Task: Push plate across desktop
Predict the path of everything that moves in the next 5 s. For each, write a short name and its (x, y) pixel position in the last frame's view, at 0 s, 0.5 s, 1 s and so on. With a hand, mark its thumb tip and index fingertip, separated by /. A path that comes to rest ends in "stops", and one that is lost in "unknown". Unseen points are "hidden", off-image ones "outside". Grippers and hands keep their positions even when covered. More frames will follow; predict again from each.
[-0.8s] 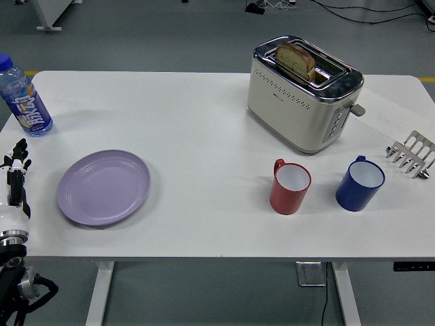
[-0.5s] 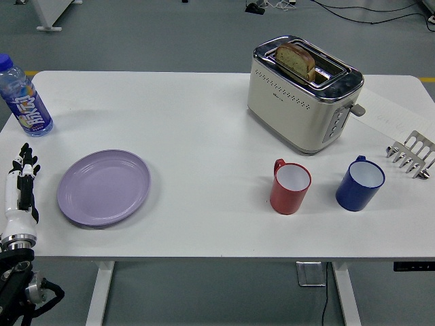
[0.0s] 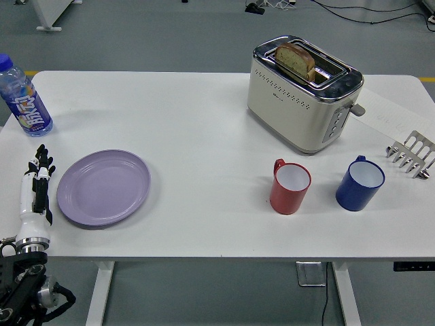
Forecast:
purple plate: (104, 187) (104, 187) (106, 187) (121, 185) (133, 185) (147, 186) (163, 189) (173, 191) (189, 197) (200, 202) (211, 207)
black and white robot hand: (43, 155)/(42, 145) (48, 158)/(46, 148) (54, 159)/(52, 149) (68, 158)/(67, 147) (82, 158)/(82, 148) (98, 159)/(98, 149) (114, 159)/(115, 148) (125, 159)/(126, 147) (141, 164)/(144, 151) (155, 168)/(158, 155) (167, 173)/(171, 159)

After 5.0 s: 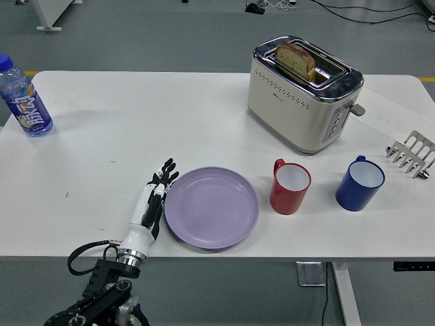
black and white robot hand: (167, 173)/(171, 159) (171, 174)/(175, 160) (122, 139)/(126, 126) (58, 113)/(75, 108) (9, 107)/(33, 103) (3, 113)/(26, 109) (5, 116)/(28, 114) (1, 117)/(25, 115) (0, 115)/(24, 114) (2, 116)/(25, 115) (4, 119)/(27, 118)

